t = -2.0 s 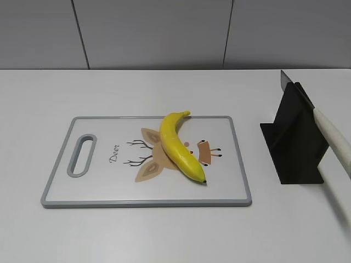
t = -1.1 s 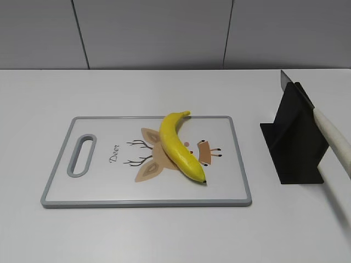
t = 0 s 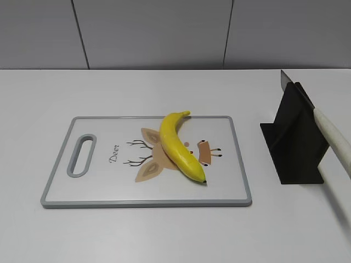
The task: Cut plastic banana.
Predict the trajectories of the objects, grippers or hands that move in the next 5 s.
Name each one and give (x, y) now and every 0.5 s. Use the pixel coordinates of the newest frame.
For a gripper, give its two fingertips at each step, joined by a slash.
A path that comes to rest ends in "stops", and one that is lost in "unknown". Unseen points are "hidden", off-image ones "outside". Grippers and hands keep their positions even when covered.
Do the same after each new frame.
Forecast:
knife with white handle: (318, 119) (318, 119) (318, 119) (318, 119) (318, 119) (318, 119) (313, 113) (309, 107) (298, 91) (274, 81) (239, 90)
robot's right gripper: outside outside outside (340, 139)/outside (329, 162)/outside (333, 165)/outside (339, 164)/outside (340, 146)/outside (336, 114)/(347, 112) (325, 112)/(331, 107) (287, 111)/(288, 103)

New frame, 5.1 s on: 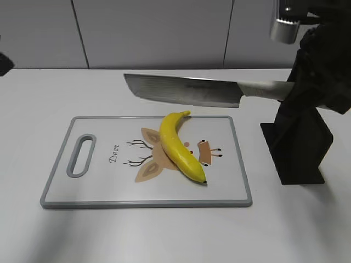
knife with white handle: (230, 94) (212, 89) (203, 88) (197, 96) (198, 121) (198, 132) (197, 133) (197, 133) (197, 132) (195, 118) (199, 100)
robot's left gripper: outside/(5, 73) (108, 49)/(103, 81) (136, 81)/(131, 98) (133, 101)/(133, 101) (141, 125)/(141, 125) (148, 143)/(148, 143) (149, 145)/(149, 145) (149, 145)/(149, 145) (150, 146)/(150, 146) (148, 130)/(148, 130) (152, 85)/(148, 110)
robot's right gripper: (285, 114)/(284, 105) (264, 106)/(262, 97) (251, 101)/(249, 93) (242, 109)/(240, 102) (240, 132)/(238, 125) (238, 150)/(236, 143) (237, 149)/(236, 142) (237, 149)/(236, 142) (237, 148)/(235, 142) (234, 131)/(233, 125) (241, 118)/(239, 112)

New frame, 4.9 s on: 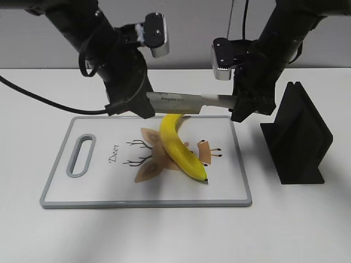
knife with white handle: (196, 104) (212, 78) (252, 62) (295, 54) (337, 79) (343, 103) (331, 109) (325, 109) (323, 115) (320, 121) (319, 123)
robot's left gripper: (152, 94)/(149, 117) (116, 37)/(126, 64) (33, 2)/(58, 19) outside outside outside outside stops
robot's right gripper: (238, 120)/(236, 113) (255, 95)/(255, 89) (286, 63)/(292, 57) (336, 86)/(346, 83) outside outside outside (335, 154)/(348, 154) (340, 163)/outside (335, 165)/(347, 164) (319, 153)/outside

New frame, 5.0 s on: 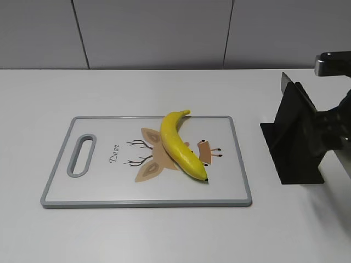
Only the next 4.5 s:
robot's right gripper: (319, 153)/outside outside outside outside stops

